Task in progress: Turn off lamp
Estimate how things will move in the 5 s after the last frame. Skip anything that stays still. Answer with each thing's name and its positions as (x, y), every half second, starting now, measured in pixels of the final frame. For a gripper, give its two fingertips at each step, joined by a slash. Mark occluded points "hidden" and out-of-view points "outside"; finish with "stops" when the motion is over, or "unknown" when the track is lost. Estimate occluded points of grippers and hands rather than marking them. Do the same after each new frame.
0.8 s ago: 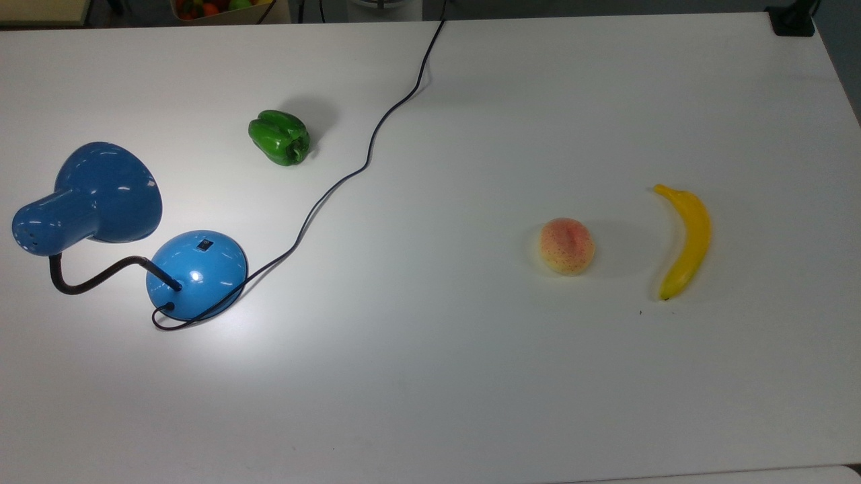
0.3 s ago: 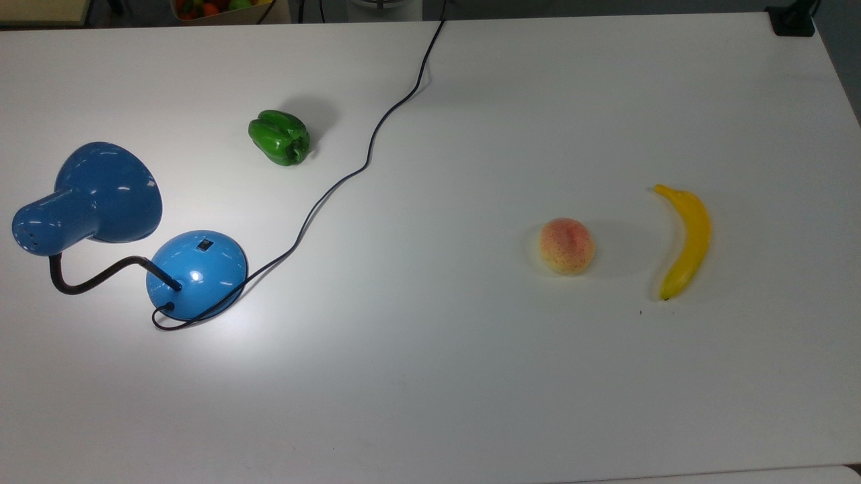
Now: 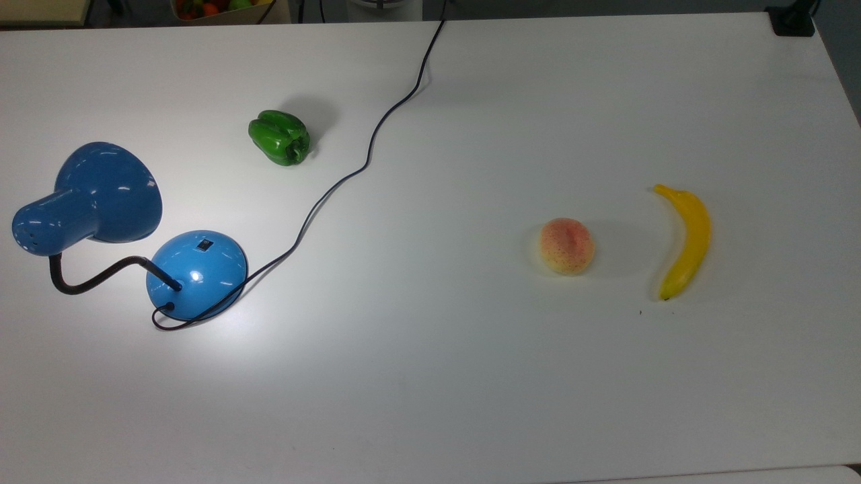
robot gripper: outside outside outside (319, 3)/(324, 3) (279, 41)/(286, 42) (237, 89)/(244, 90) (242, 136)/(248, 138) (230, 180)/(235, 183) (206, 214)/(213, 216) (196, 233)/(203, 234) (197, 242)/(204, 243)

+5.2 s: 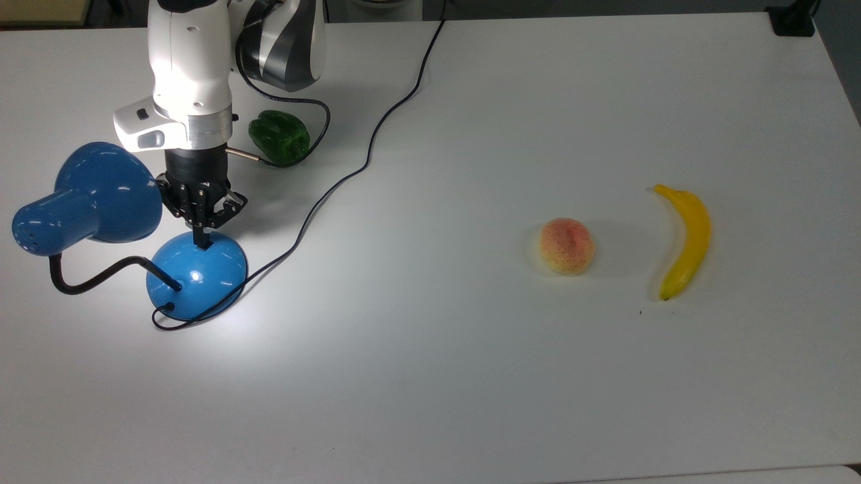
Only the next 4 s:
robot gripper: (198, 245)/(204, 246) (199, 246)/(206, 247) (206, 242)/(211, 244) (218, 220)/(224, 222) (262, 175)/(269, 176) (315, 108)/(322, 108) (344, 54)/(354, 54) (329, 38)/(366, 42) (318, 0)/(382, 23)

